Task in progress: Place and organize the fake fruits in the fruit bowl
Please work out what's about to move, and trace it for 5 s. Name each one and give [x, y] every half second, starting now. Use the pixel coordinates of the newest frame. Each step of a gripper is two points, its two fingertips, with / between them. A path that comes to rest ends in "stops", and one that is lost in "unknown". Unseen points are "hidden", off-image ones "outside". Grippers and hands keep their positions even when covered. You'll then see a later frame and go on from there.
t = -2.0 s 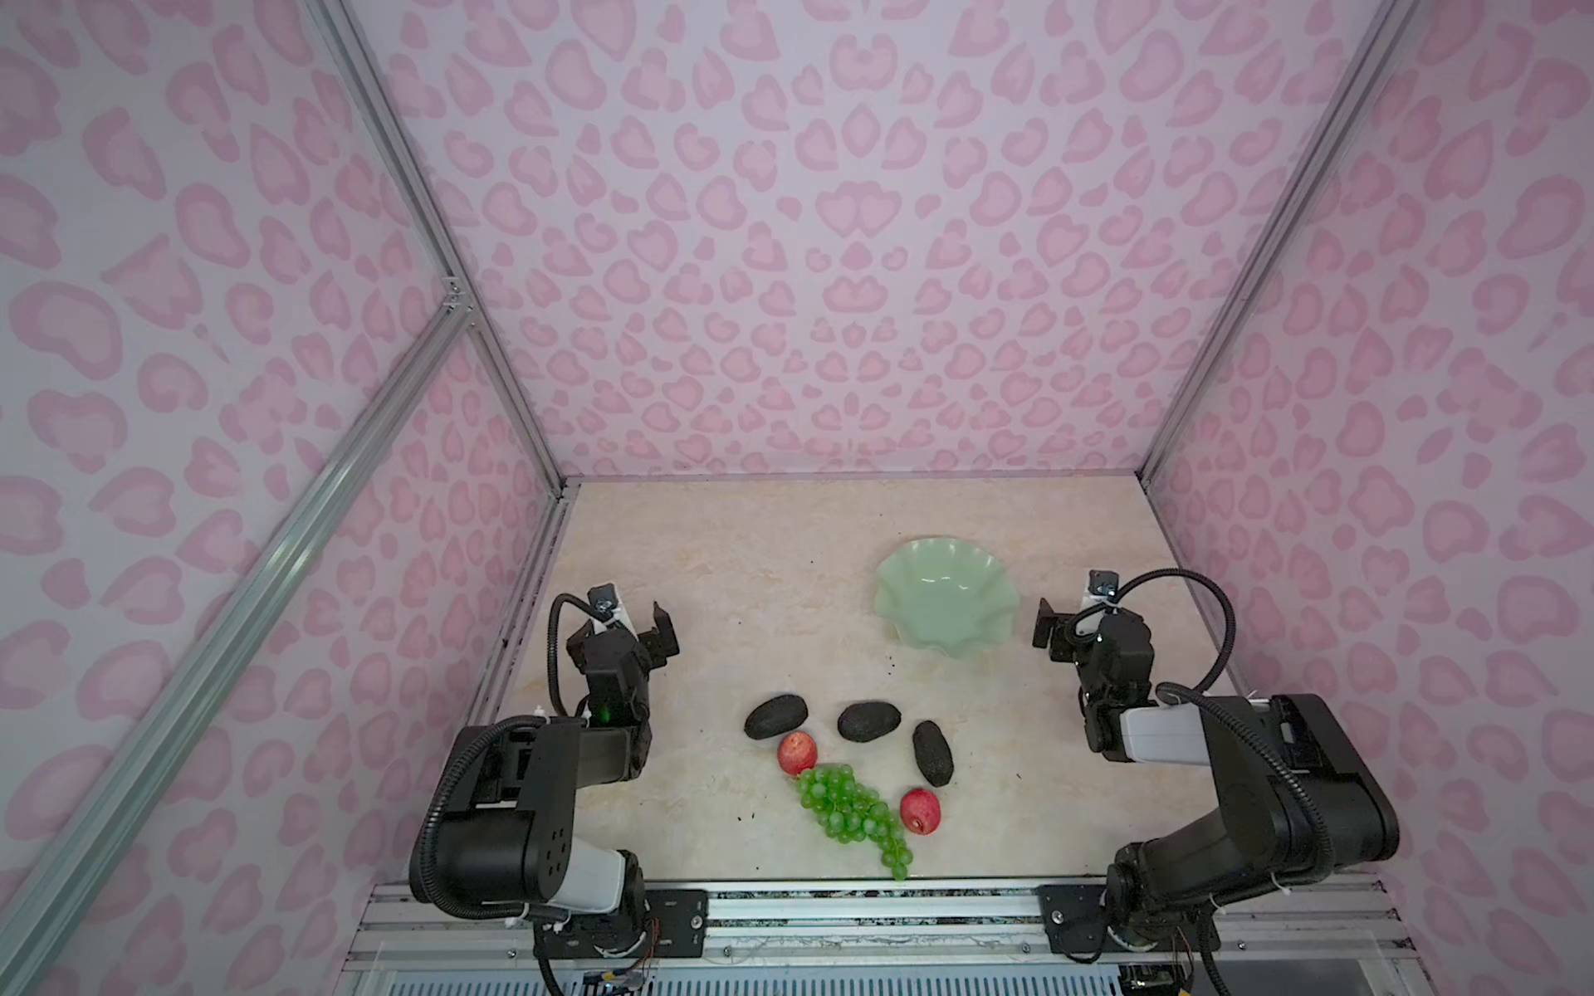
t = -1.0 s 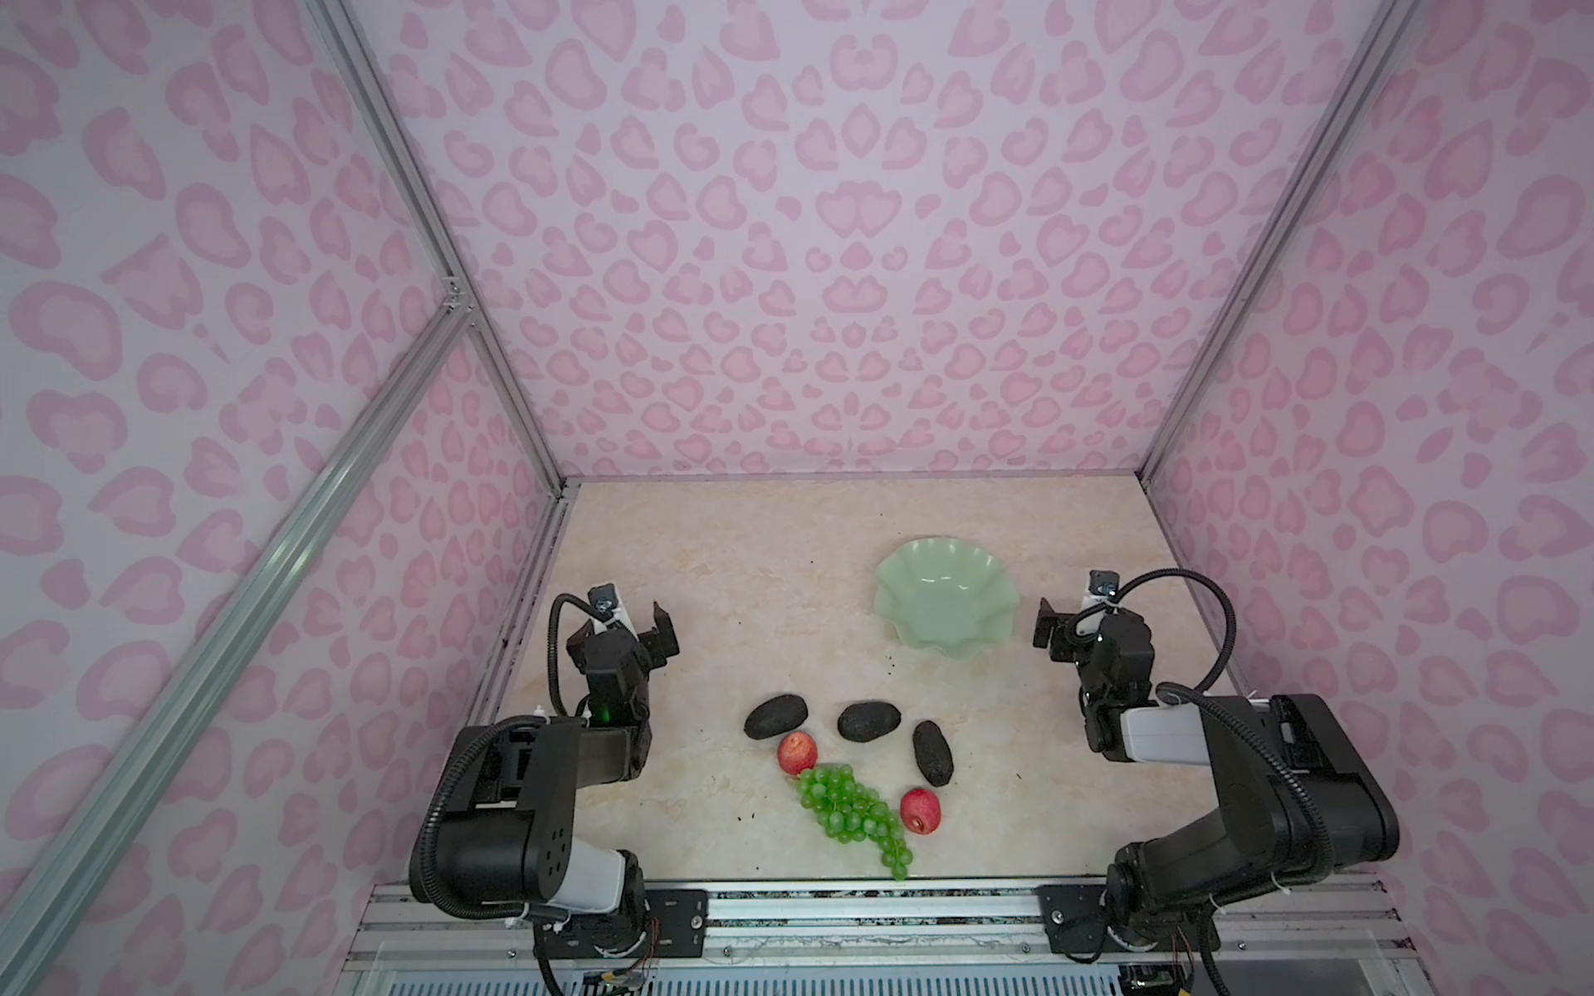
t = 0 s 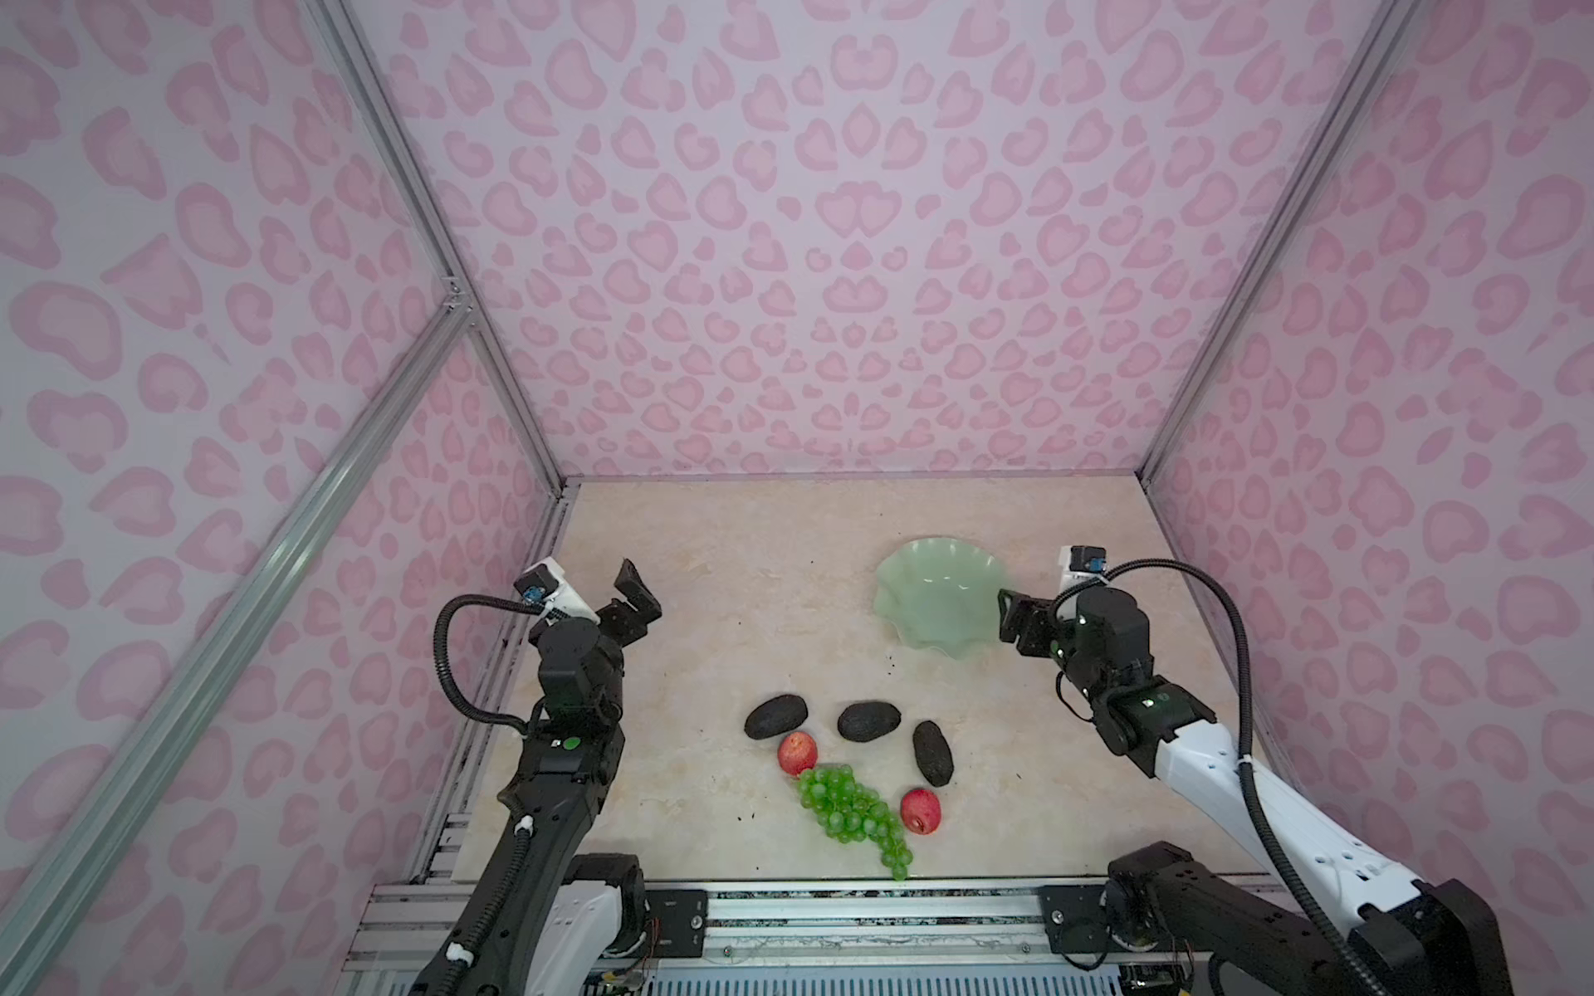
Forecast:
dark avocado: [932, 752] [932, 752] [932, 752] [957, 642] [931, 595] stops
dark avocado: [775, 715] [775, 715] [775, 715] [775, 715] [775, 715] [775, 715] [775, 715] [775, 715] [782, 706] [788, 695] [790, 685]
robot's left gripper: [567, 596]/[629, 563] [588, 615]/[648, 585] [591, 618]/[651, 588] [592, 626]/[651, 595] [613, 650]/[668, 620] [648, 669]/[697, 644] [713, 688]/[764, 681] [746, 711]/[799, 714] [757, 709]/[791, 709] [761, 685]/[804, 687] [775, 683]/[806, 684]
robot's right gripper: [1000, 594]/[1054, 600] [919, 717]/[965, 713] [917, 746]/[942, 743] [945, 631]/[972, 629] [922, 593]/[946, 591] [914, 594]/[949, 593] [943, 554]/[994, 558] [967, 571]/[1022, 578] [980, 571]/[1036, 579] [994, 575]/[1048, 585] [1001, 579]/[1055, 590]

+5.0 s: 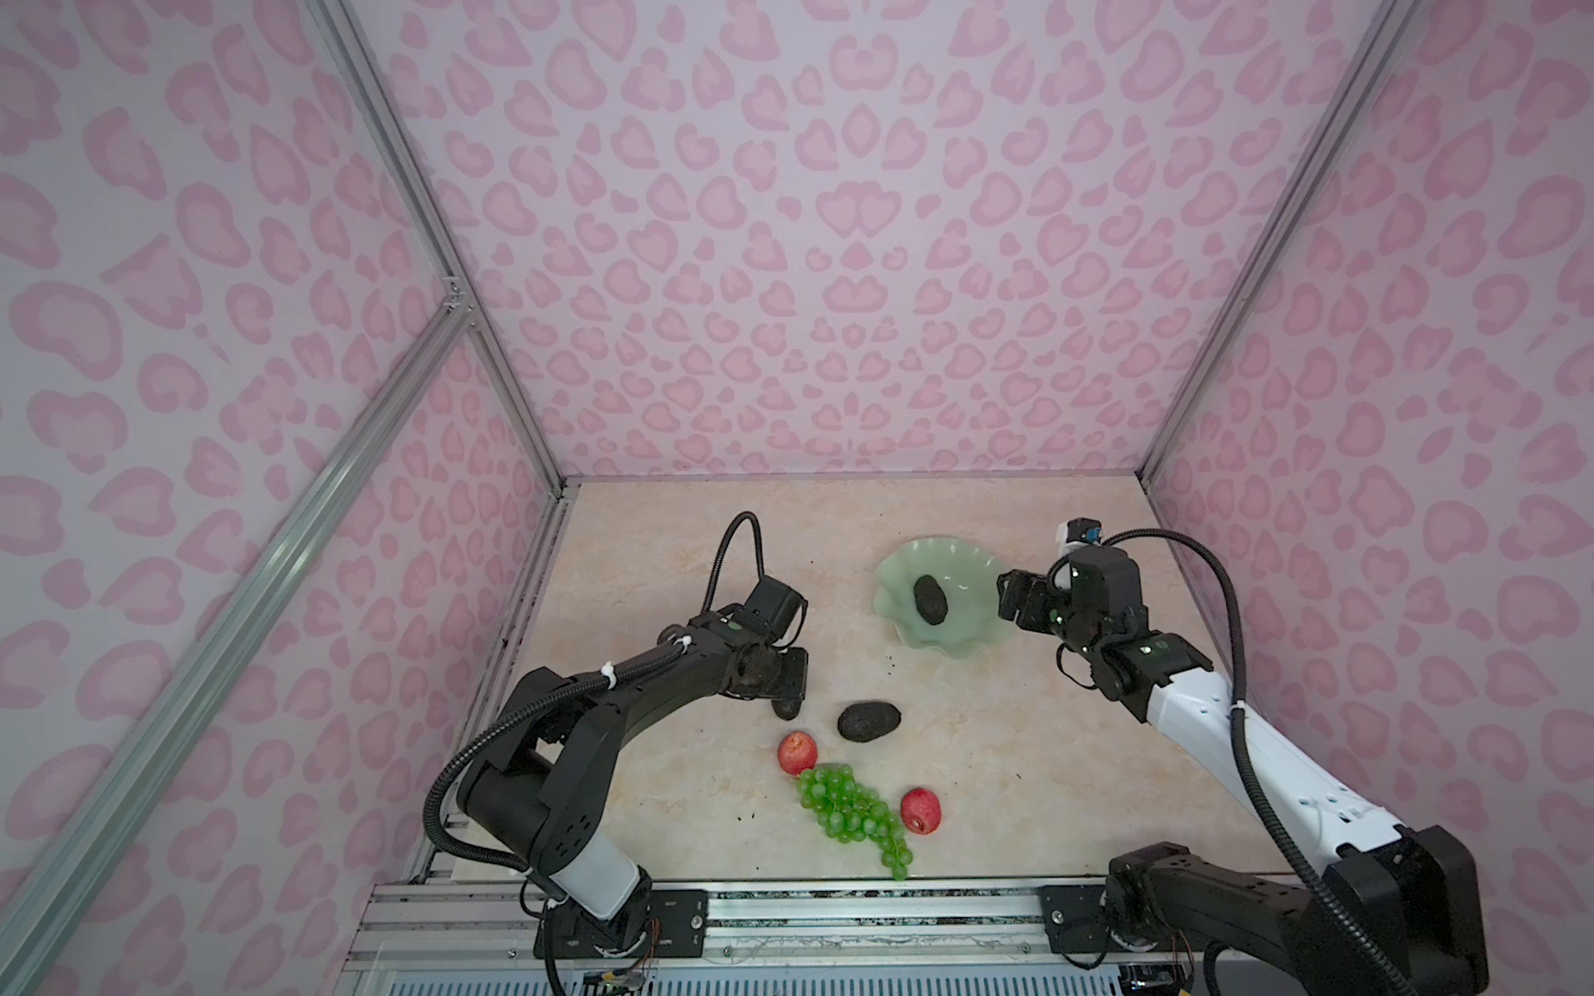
dark avocado: [929, 598] [929, 598] [929, 598] [929, 598] hidden hidden hidden [897, 583] stops
dark avocado: [790, 685] [887, 608] [961, 590] [962, 605] [960, 616] [934, 617] stops
red apple: [919, 809] [919, 809] [919, 809] [919, 809] [919, 809] [919, 809] hidden hidden [934, 752] hidden hidden
robot's left gripper: [775, 683]/[806, 684] [873, 600]/[900, 606] [953, 583]/[978, 589] [949, 593]/[986, 601] [941, 592]/[980, 603] [922, 537]/[966, 552] [854, 465]/[909, 485] [727, 566]/[785, 574] [712, 634]/[767, 637] [724, 687]/[775, 688] [744, 706]/[792, 709]
robot's right gripper: [1001, 579]/[1055, 590] [1018, 584]/[1073, 597] [1045, 625]/[1100, 642] [1045, 630]/[1099, 648] [990, 691]/[1039, 693] [938, 746]/[986, 741] [911, 787]/[958, 776] [891, 812]/[932, 801] [918, 745]/[946, 740] [953, 599]/[980, 600] [924, 570]/[948, 570]

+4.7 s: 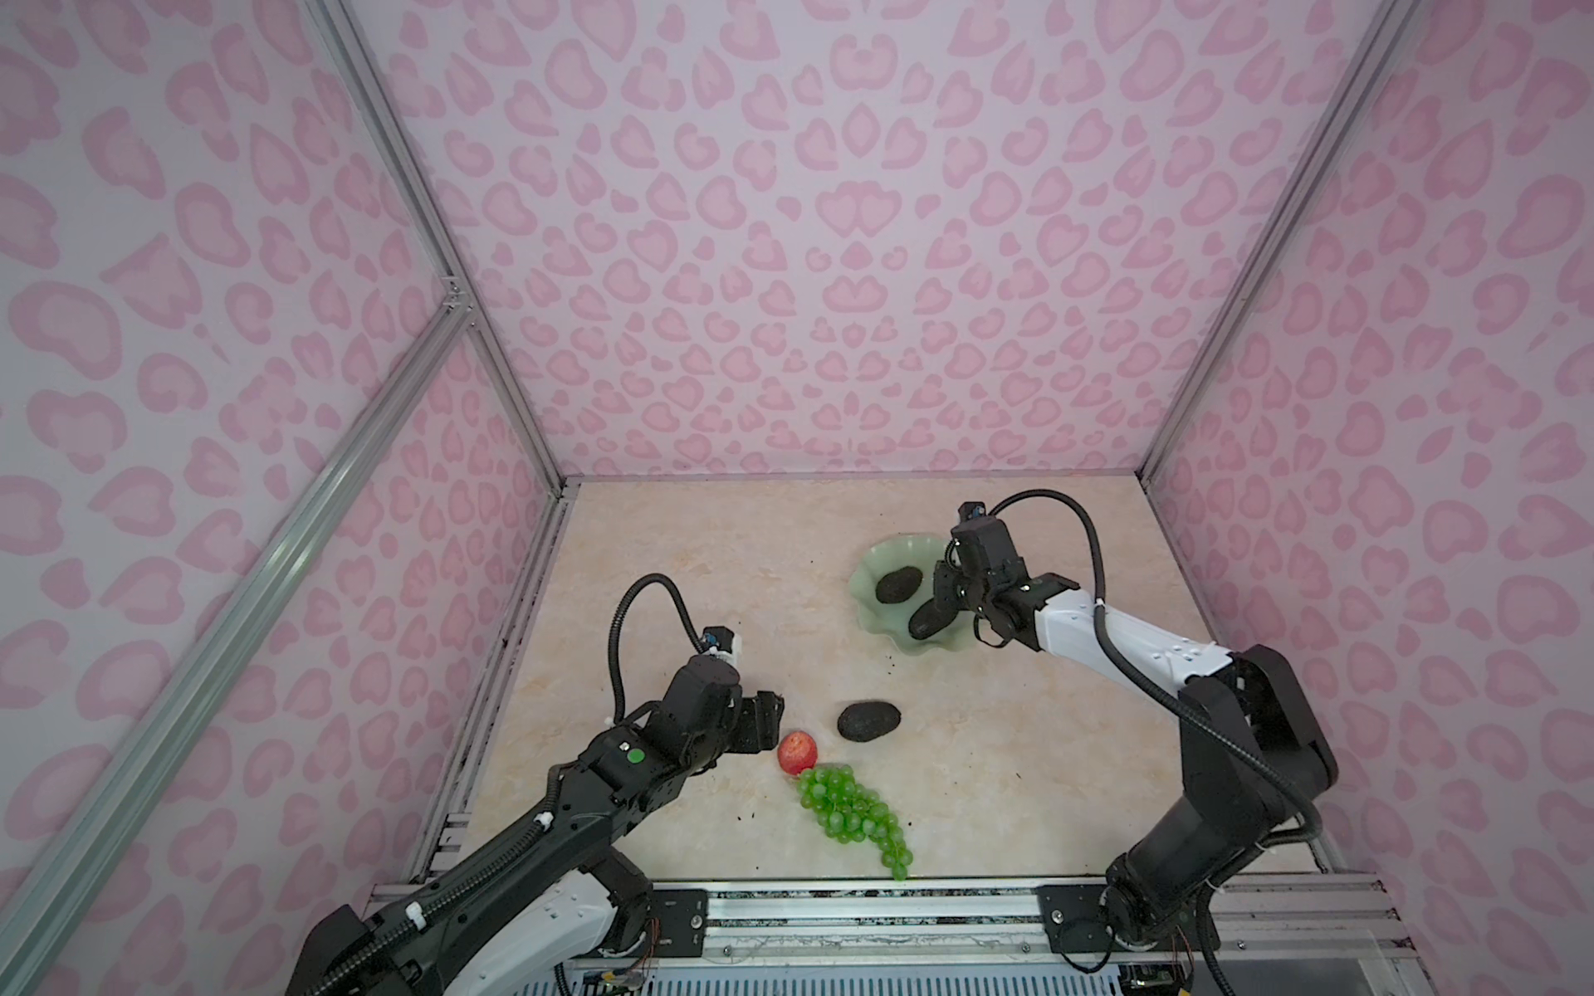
red apple: [797, 749] [797, 749] [796, 749] [794, 749] hidden hidden [892, 625] stops
robot's left gripper: [733, 703]/[782, 703] [751, 712]/[798, 715] [766, 731]/[813, 737] [787, 737]/[814, 741] [813, 647]/[841, 653] [889, 594]/[914, 602] [891, 609]/[919, 616] [887, 547]/[928, 558] [756, 544]/[813, 555] [694, 616]/[756, 618] [678, 623]/[742, 623]
robot's right gripper: [936, 577]/[961, 577] [917, 567]/[950, 567] [934, 550]/[983, 552] [967, 573]/[1019, 578] [974, 571]/[1026, 579] [1001, 598]/[1055, 607] [1005, 605]/[1059, 615] [997, 611]/[1049, 616] [901, 684]/[943, 655] [858, 736]/[891, 697] [855, 737]/[878, 709]

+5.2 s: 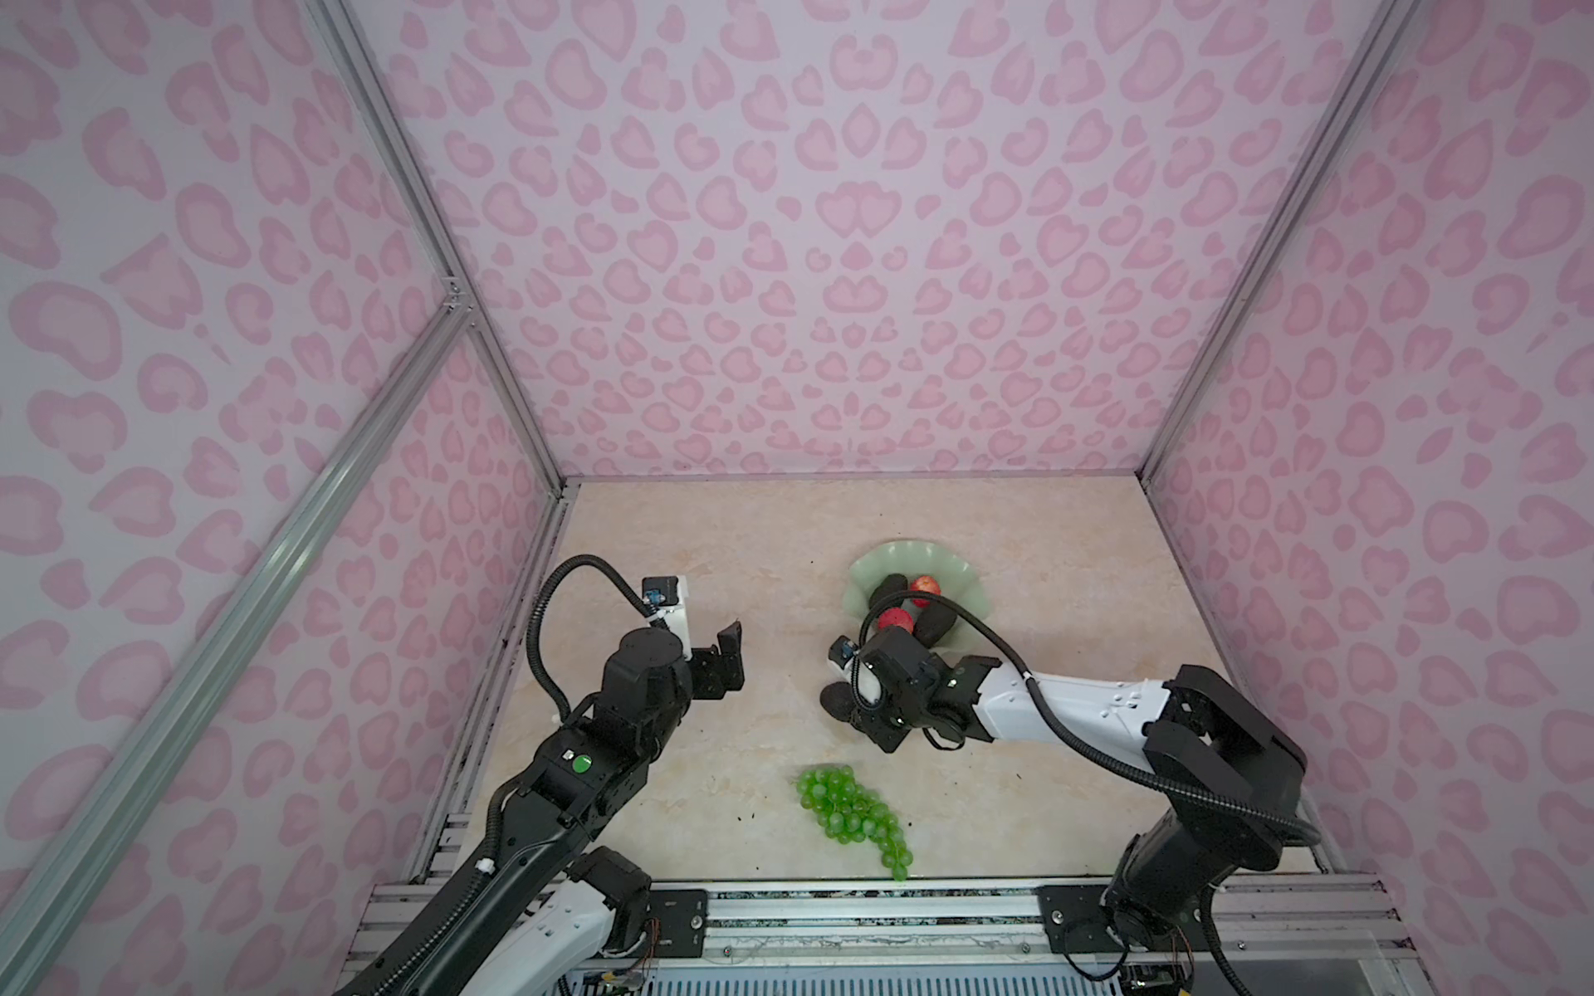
dark avocado: [849, 702] [912, 621] [917, 592] stops
green grape bunch: [852, 814] [852, 814] [852, 814] [852, 814] [852, 814] [852, 814] [852, 814] [848, 808] [847, 741] [904, 633] [944, 602]
robot's right gripper: [856, 722]/[871, 704] [897, 634]/[919, 619] [923, 588]/[946, 581] [902, 601]/[934, 591] [901, 620]/[946, 602] [854, 779]/[884, 727] [817, 808]/[844, 757] [810, 795]/[821, 772] [818, 721]/[827, 710] [891, 604]/[906, 596] [948, 567]/[965, 563]

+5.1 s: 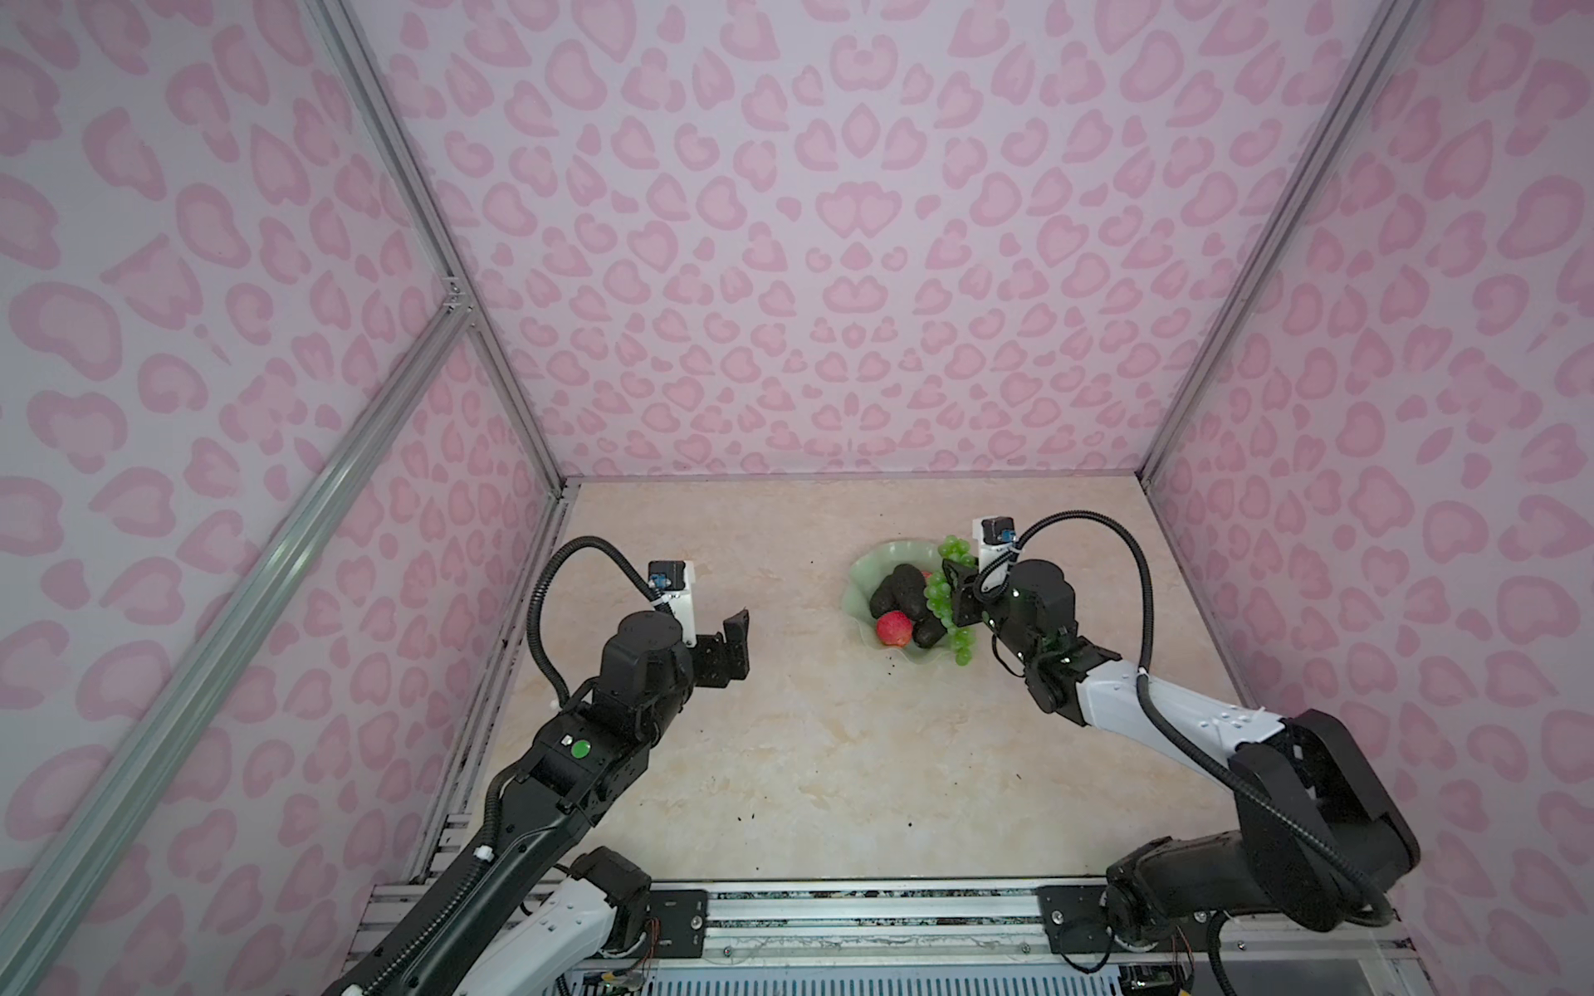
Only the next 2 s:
robot's left gripper: [681, 611]/[746, 614] [684, 602]/[748, 605] [670, 597]/[737, 599] [592, 625]/[663, 609] [586, 633]/[650, 616]
robot's right gripper: [945, 562]/[962, 559] [921, 555]/[961, 549] [933, 507]/[990, 497] [1049, 587]/[1120, 597] [1061, 613]/[1131, 622]

